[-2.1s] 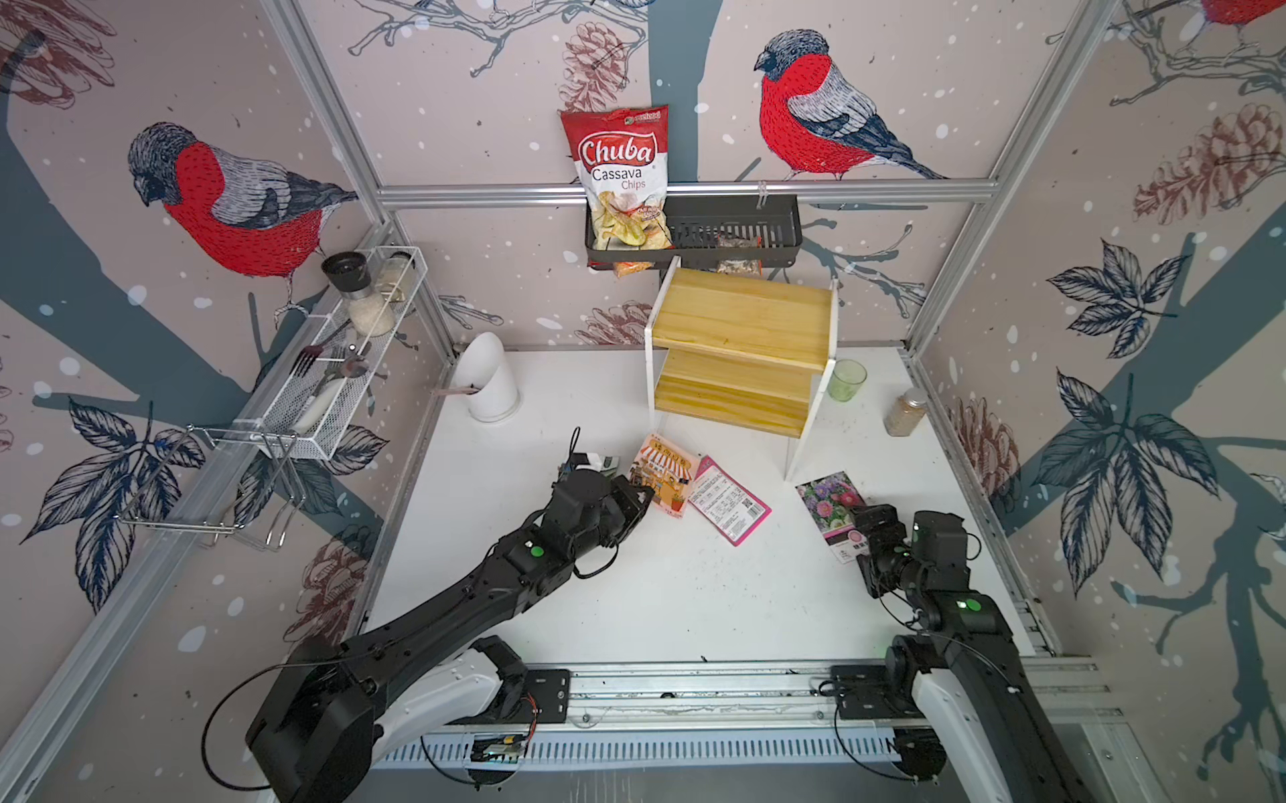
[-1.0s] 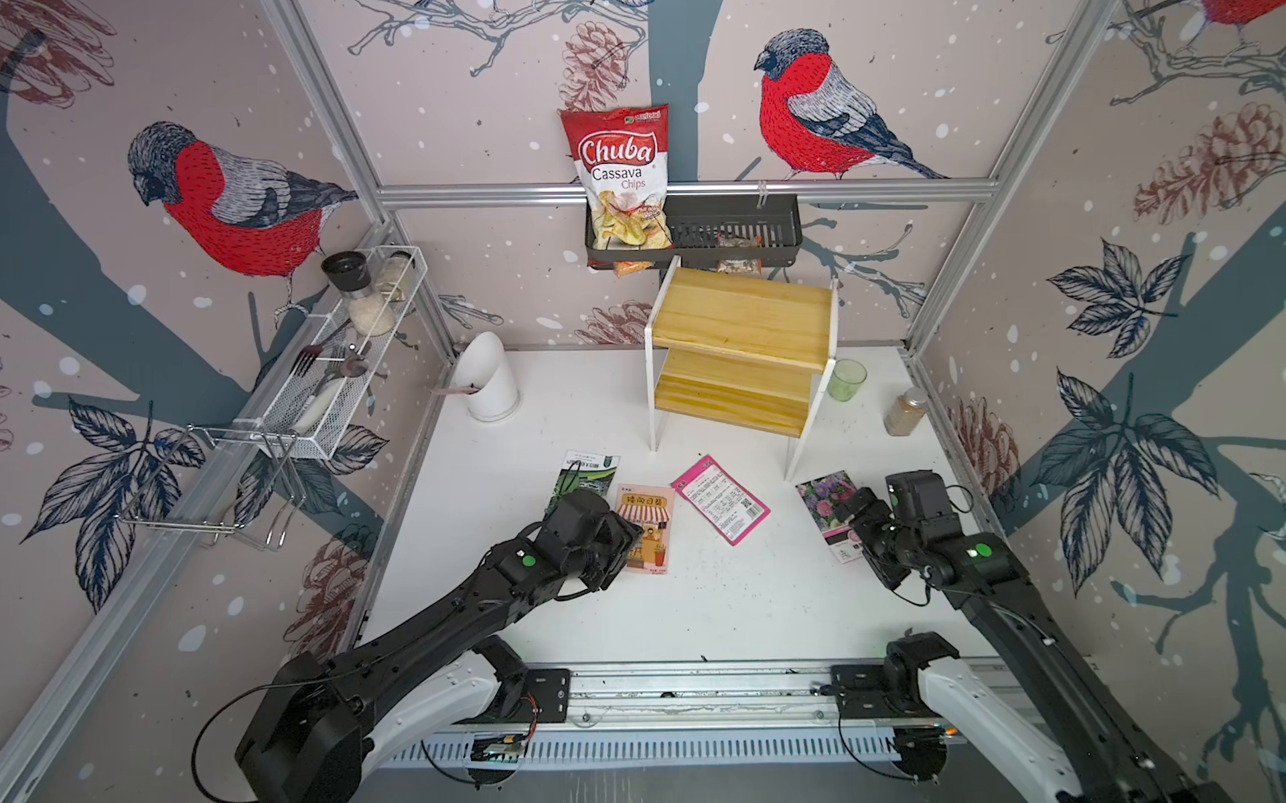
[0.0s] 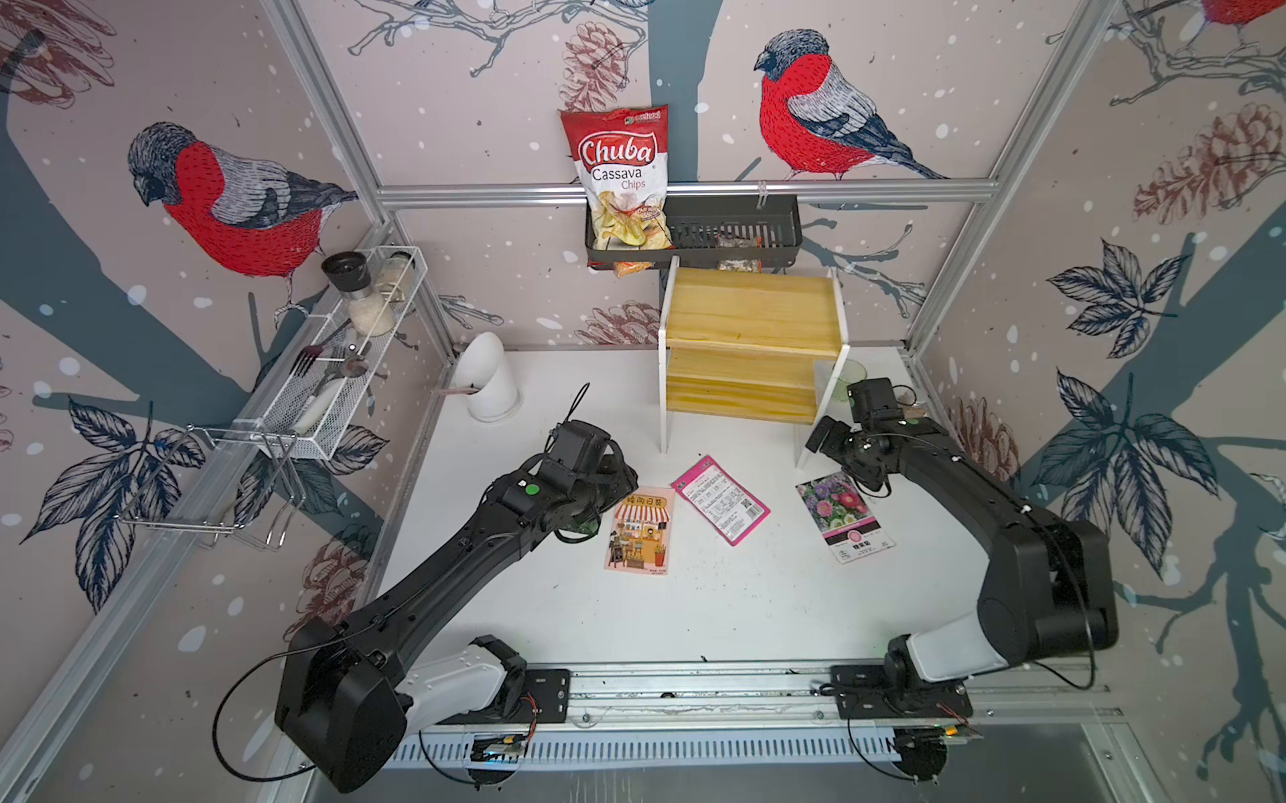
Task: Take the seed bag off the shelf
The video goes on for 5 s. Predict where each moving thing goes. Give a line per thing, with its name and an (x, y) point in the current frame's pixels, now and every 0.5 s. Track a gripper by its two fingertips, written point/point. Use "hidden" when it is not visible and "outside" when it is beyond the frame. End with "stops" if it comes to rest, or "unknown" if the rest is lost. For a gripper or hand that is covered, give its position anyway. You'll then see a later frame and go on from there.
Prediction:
orange seed packet: (639, 530) (639, 530) (639, 530) (638, 531) (634, 535) (621, 550) stops
pink seed packet: (721, 498) (721, 498) (721, 498) (712, 498) (702, 500) (698, 513) (697, 516) (690, 514) (682, 510) (669, 522) (665, 525)
robot's left gripper: (609, 493)/(635, 474) (607, 491)/(633, 473) (590, 496)/(616, 477) (575, 509)/(600, 489) (576, 510)/(601, 491) (594, 499)/(618, 480) (595, 500)/(618, 481) (588, 510)/(612, 491) (592, 506)/(616, 487) (613, 490)/(634, 471) (622, 494)/(646, 478)
robot's right gripper: (811, 442)/(854, 470) (760, 470)/(808, 484) (702, 506)/(749, 496) (696, 516)/(740, 501) (698, 515)/(728, 506) (684, 530)/(713, 529) (671, 535)/(718, 524) (685, 547)/(721, 534) (687, 539)/(712, 532) (663, 552)/(685, 551) (660, 554)/(680, 553)

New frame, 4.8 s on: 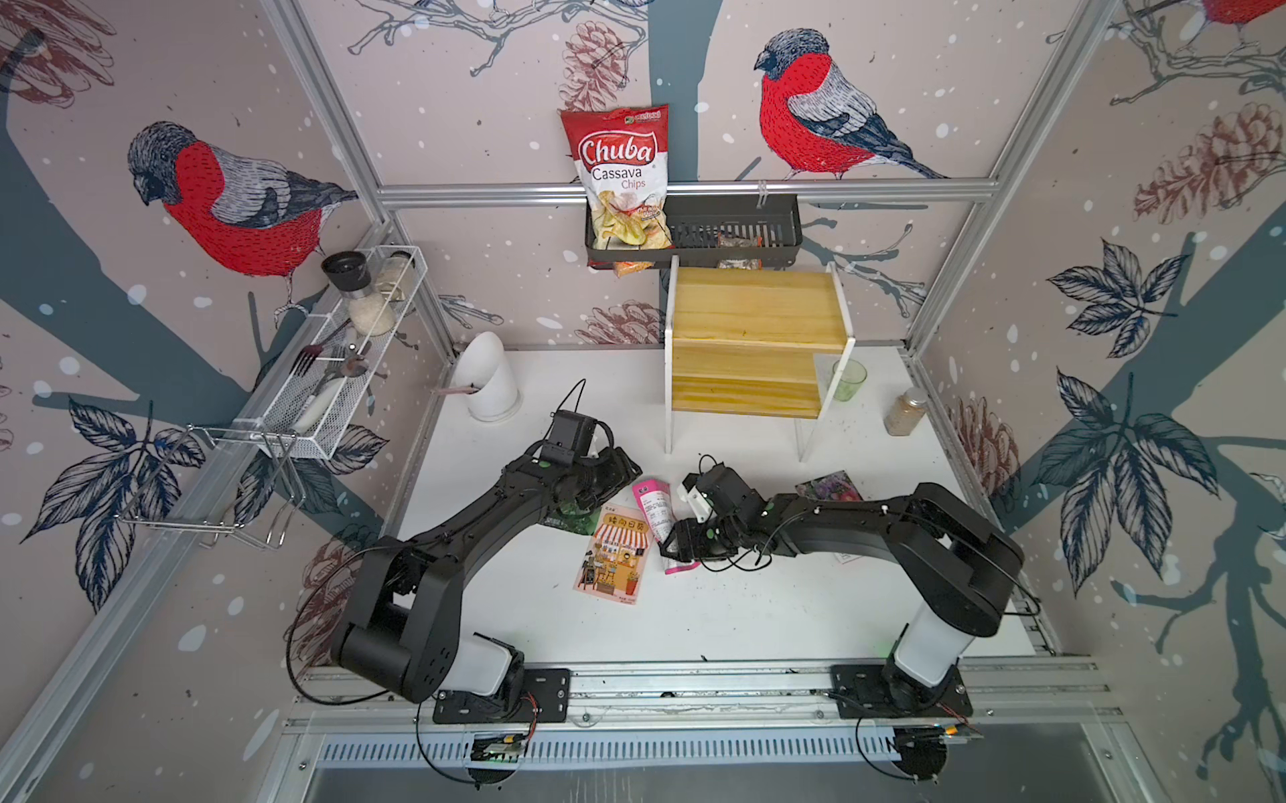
pink seed packet: (665, 524) (665, 527) (665, 528) (668, 527) (672, 524) (675, 516) (672, 508) (669, 516) (684, 540) stops
robot's left gripper: (618, 489)/(641, 472) (631, 490)/(654, 475) (639, 497)/(659, 484) (656, 501)/(672, 489) (665, 506)/(680, 493) (683, 504)/(686, 501) (679, 477)/(680, 477) (673, 492)/(674, 491) (696, 524)/(697, 524) (686, 529)/(726, 525) (641, 506)/(694, 506)
robot's right gripper: (661, 553)/(681, 553) (657, 555)/(676, 555) (656, 556)/(675, 557) (653, 554)/(675, 557) (656, 547)/(681, 552) (659, 544)/(684, 549) (671, 537)/(696, 541) (721, 524)/(751, 534) (743, 518)/(775, 532) (756, 515)/(788, 532) (799, 487)/(837, 516)

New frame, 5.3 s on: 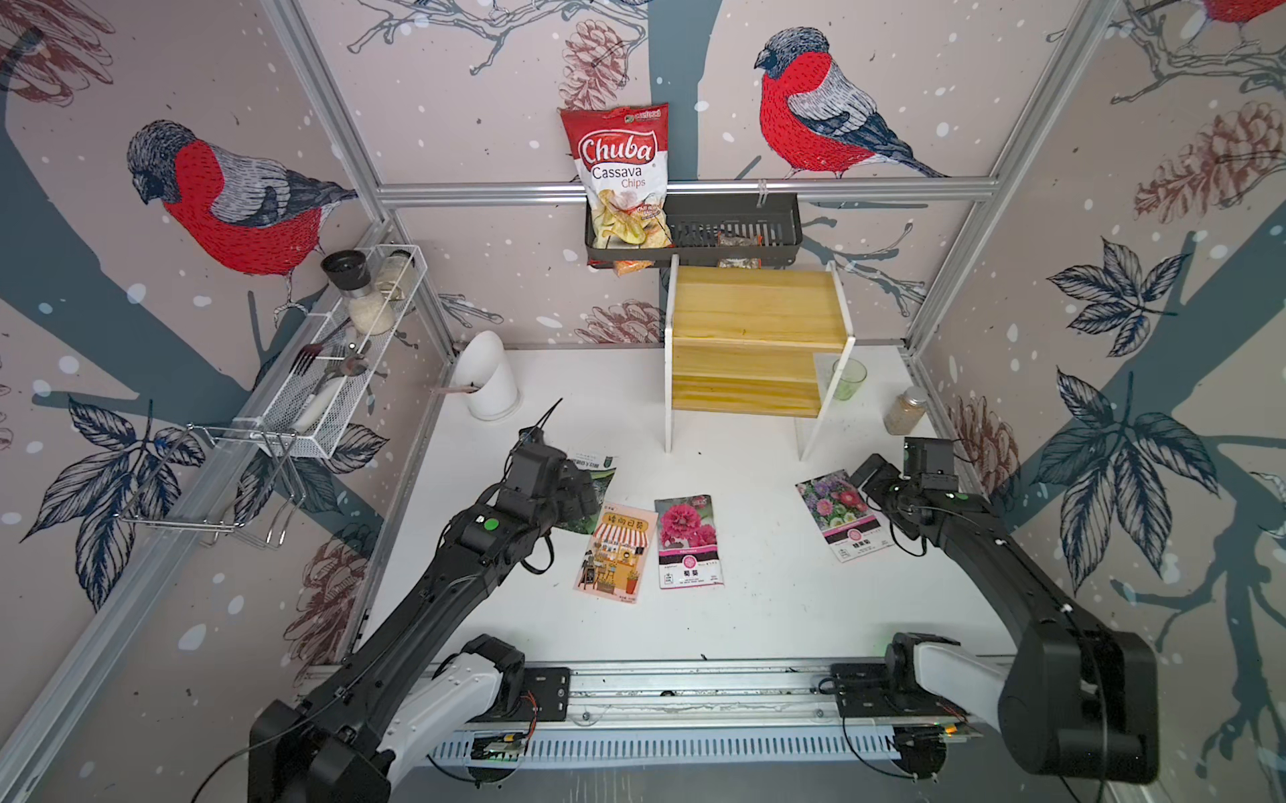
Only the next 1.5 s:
robot's left gripper: (540, 495)/(590, 484) (497, 484)/(544, 473) (482, 470)/(531, 458) (496, 452)/(544, 447)
robot's right gripper: (855, 473)/(893, 510) (866, 461)/(913, 483) (855, 450)/(905, 463) (856, 443)/(905, 454)

